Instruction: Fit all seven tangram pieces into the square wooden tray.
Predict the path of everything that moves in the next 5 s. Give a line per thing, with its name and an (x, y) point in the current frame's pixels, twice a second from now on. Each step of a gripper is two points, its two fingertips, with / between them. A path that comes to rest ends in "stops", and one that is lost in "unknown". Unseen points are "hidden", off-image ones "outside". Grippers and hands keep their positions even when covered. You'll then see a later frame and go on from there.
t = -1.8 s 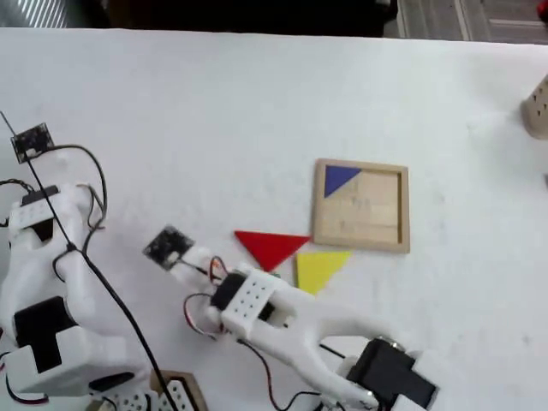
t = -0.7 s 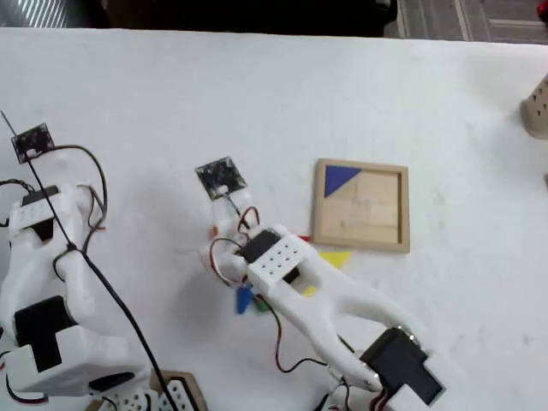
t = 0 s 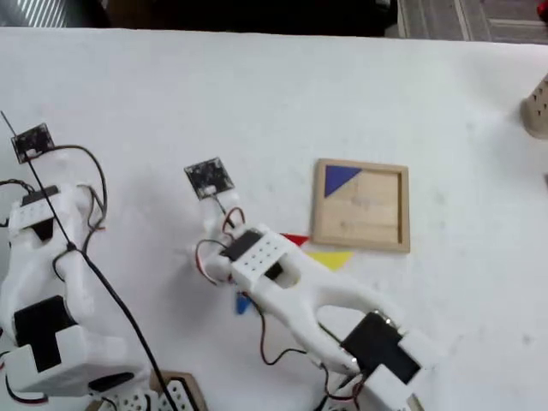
orange parallelogram: hidden hidden hidden hidden hidden (228, 245) (257, 228) (354, 197) (363, 196) (366, 189) (374, 186)
right gripper: (202, 263)/(241, 246) (211, 265)/(239, 247) (213, 263)/(238, 247) (216, 261)/(237, 246) (218, 259)/(235, 246) (222, 257)/(237, 240) (254, 245)/(268, 226) (347, 217)/(361, 196) (359, 212)/(365, 189) (363, 204)/(368, 181) (370, 197)/(378, 177)

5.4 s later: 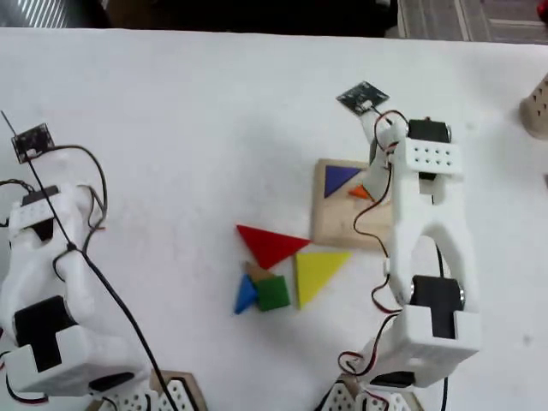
orange parallelogram: (376, 189) (376, 188) (375, 186) (374, 184) (373, 181) stops
left gripper: (75, 214)/(87, 211) (75, 214)/(87, 211) (75, 214)/(87, 211) (75, 214)/(87, 211) (75, 214)/(87, 211) (75, 214)/(87, 211) (75, 214)/(87, 211) (75, 214)/(87, 211) (75, 214)/(87, 211) (109, 225)/(120, 224) (152, 240)/(162, 240)
right gripper: (369, 195)/(386, 181) (362, 204)/(386, 195) (361, 204)/(386, 197) (362, 198)/(387, 192) (364, 194)/(388, 189) (366, 195)/(389, 191) (367, 196)/(390, 192) (371, 204)/(394, 202) (377, 214)/(398, 213) (385, 227)/(405, 228) (395, 242)/(412, 242)

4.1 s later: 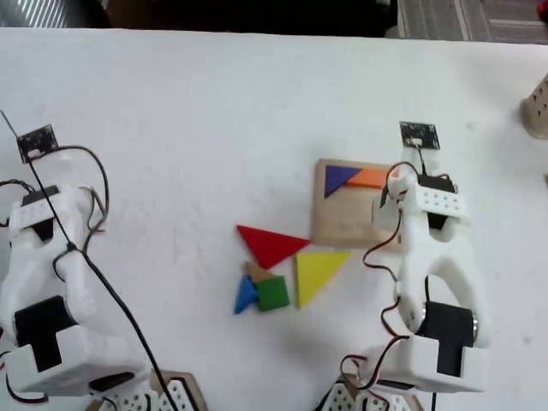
small blue triangle: (245, 295) (245, 295) (245, 295) (245, 295) (245, 295) (246, 296) (246, 297) (242, 297) (230, 292) hidden hidden
green square: (272, 293) (272, 293) (272, 293) (272, 293) (272, 293) hidden hidden (262, 287) (246, 284) (247, 281) hidden
left gripper: (75, 214)/(87, 211) (118, 228)/(129, 227) (160, 243)/(170, 244) (203, 257)/(211, 260) (236, 275)/(262, 284) (249, 284)/(282, 293) (252, 286)/(289, 293) (235, 269)/(273, 270) (213, 261)/(248, 266) (223, 289)/(253, 319) (236, 287)/(260, 313)
right gripper: (378, 216)/(399, 216) (387, 230)/(406, 231) (396, 245)/(413, 245) (406, 259)/(420, 260) stops

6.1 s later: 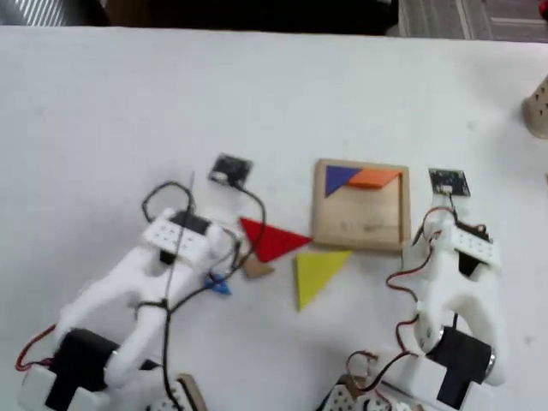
small blue triangle: (218, 285) hidden (219, 285) hidden hidden (223, 285) (226, 285) (228, 284) (228, 285) (224, 273) hidden
left gripper: (213, 257)/(232, 264) (218, 274)/(232, 282) (204, 273)/(233, 280) (210, 279)/(241, 285) (214, 279)/(247, 284) (211, 271)/(249, 272) (214, 271)/(248, 272) (218, 271)/(244, 274) (220, 271)/(241, 275) (221, 259)/(240, 266) (245, 246)/(264, 253)

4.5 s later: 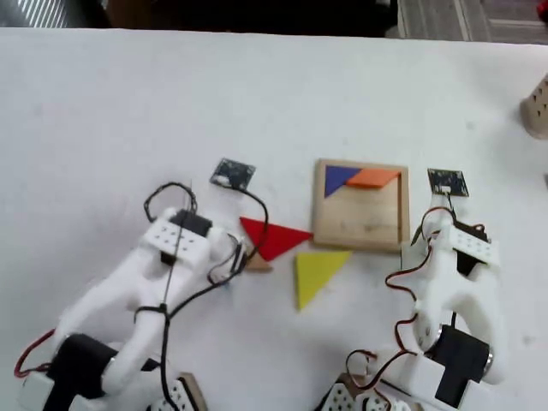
small blue triangle: (224, 273) hidden hidden hidden (341, 218) (342, 218) (342, 218) hidden hidden hidden hidden
left gripper: (221, 259)/(240, 266) (245, 246)/(264, 253) (277, 231)/(295, 240) (341, 212)/(359, 222) (325, 218)/(343, 228) (320, 221)/(339, 230) (327, 224)/(346, 230) (344, 232)/(363, 239) (348, 234)/(366, 243) (344, 225)/(362, 234) (366, 240)/(383, 251)

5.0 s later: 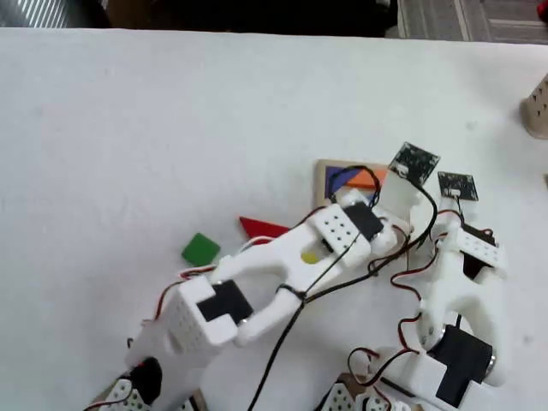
left gripper: (366, 240)/(383, 251) (357, 230)/(375, 239) (348, 220)/(367, 227) (340, 210)/(360, 215) (355, 216)/(375, 222) (350, 220)/(370, 224) (347, 216)/(367, 220) (345, 212)/(365, 215) (343, 211)/(363, 214) (340, 215)/(362, 220) (338, 218)/(360, 223)

